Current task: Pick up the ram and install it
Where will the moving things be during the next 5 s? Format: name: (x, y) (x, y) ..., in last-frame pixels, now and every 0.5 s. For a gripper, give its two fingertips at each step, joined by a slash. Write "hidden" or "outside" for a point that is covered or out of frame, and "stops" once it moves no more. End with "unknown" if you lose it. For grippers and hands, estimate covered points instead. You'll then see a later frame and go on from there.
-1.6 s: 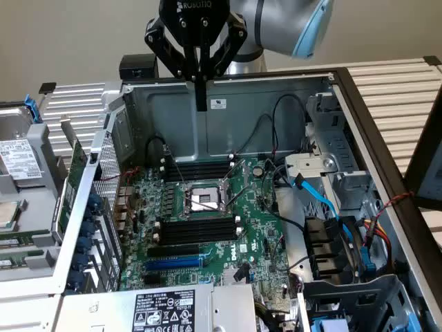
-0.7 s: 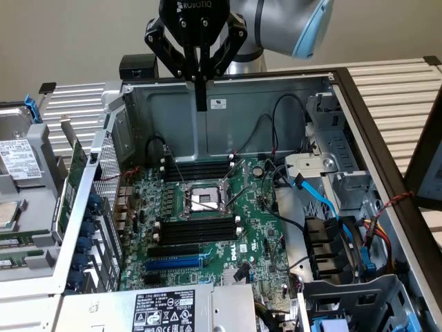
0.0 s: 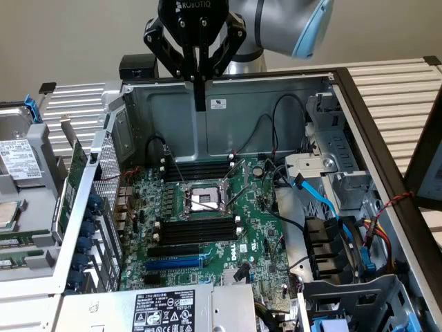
black Robotiq gripper: (198, 111)/(203, 111) (185, 112)/(190, 112) (170, 113)/(175, 113) (154, 114)/(159, 114) (138, 116)/(143, 116) (121, 117)/(126, 117) (104, 118)/(109, 118) (88, 120)/(92, 120) (71, 121)/(76, 121) (55, 123)/(59, 123) (39, 124)/(43, 124)

